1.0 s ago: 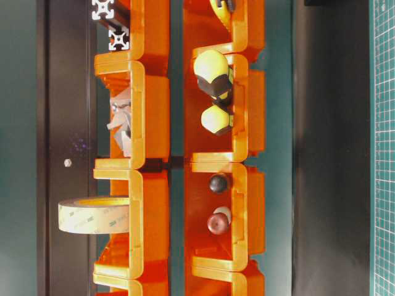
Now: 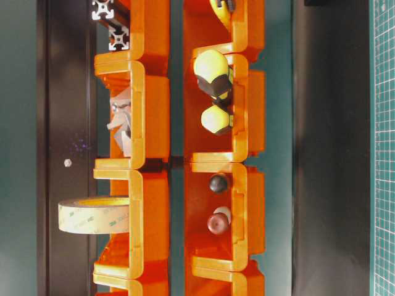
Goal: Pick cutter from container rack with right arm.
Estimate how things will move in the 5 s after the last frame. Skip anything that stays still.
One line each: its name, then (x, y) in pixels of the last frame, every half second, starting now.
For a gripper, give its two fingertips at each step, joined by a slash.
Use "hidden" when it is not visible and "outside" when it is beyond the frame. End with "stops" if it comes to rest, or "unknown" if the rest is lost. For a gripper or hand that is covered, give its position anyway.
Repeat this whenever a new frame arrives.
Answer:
yellow utility cutter: (224, 11) (224, 11) (224, 11) (224, 11) (224, 11) (224, 11) (222, 13) (179, 11) (113, 10) (154, 40) (266, 104)
black robot gripper: outside outside outside outside outside (204, 5)/(246, 1) (211, 10)/(238, 4) outside outside outside (224, 98)/(255, 84)

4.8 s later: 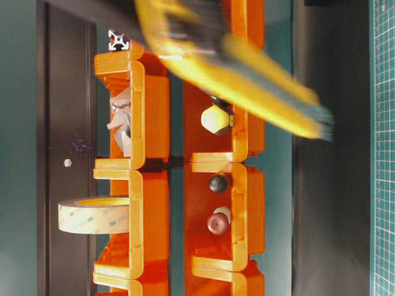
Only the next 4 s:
yellow utility cutter: (227, 72) (314, 144) (377, 171) (393, 150) hidden hidden hidden hidden hidden
black robot gripper: (176, 60)/(207, 47) (284, 144)/(315, 130) (367, 196)/(385, 180) (394, 201)/(394, 180) (368, 178)/(373, 152) (305, 122)/(322, 96) (243, 68)/(272, 42) outside outside

